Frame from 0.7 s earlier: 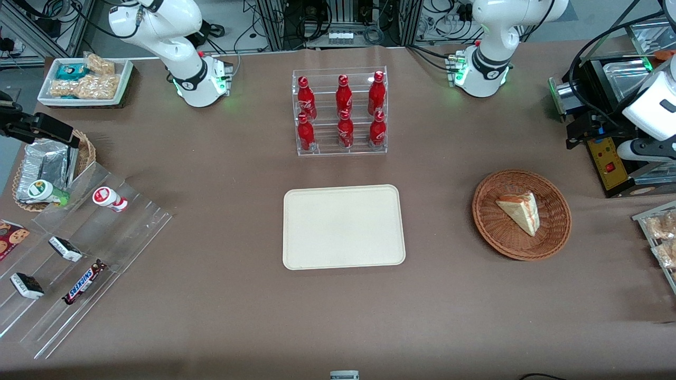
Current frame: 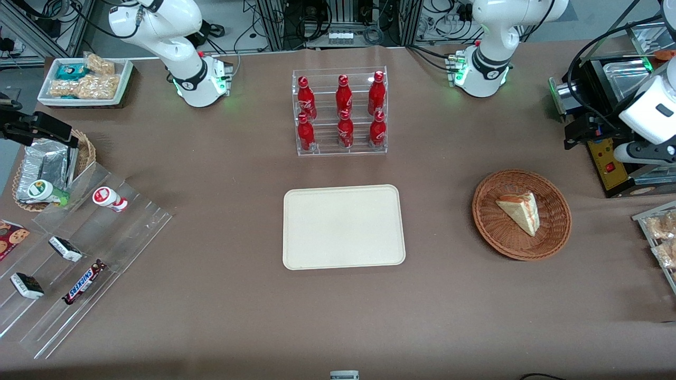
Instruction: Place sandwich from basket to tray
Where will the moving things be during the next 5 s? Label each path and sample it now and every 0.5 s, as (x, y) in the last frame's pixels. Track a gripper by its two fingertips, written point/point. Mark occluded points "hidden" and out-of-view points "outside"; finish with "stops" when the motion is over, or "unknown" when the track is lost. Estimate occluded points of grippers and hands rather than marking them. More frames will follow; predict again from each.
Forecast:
triangular sandwich: (522, 211) (522, 211) (522, 211) (522, 212) (522, 213) (517, 215) (488, 221) (400, 235) (352, 234) (341, 228) (341, 228)
gripper: (568, 146)/(612, 148) (546, 160)/(585, 162) (530, 184)/(564, 185) (528, 199)/(556, 188) (513, 219)/(528, 197) (518, 211)/(524, 202) (488, 213)/(492, 210) (395, 223)/(399, 221) (345, 218)/(349, 218) (339, 216)/(346, 214) (325, 218)/(354, 214)

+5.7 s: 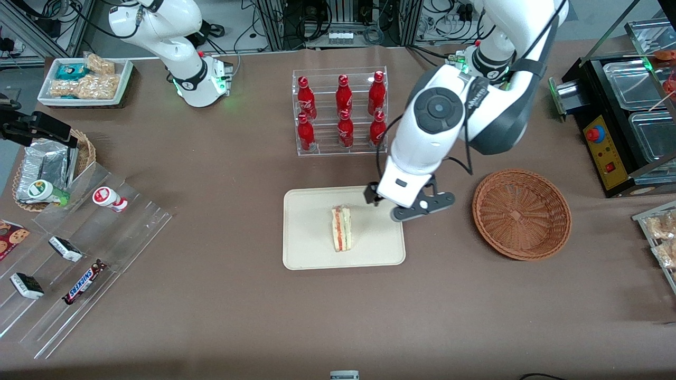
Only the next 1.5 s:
gripper: (376, 204)/(410, 194) (440, 218)/(473, 205) (513, 191)/(552, 185) (554, 163)/(596, 161)

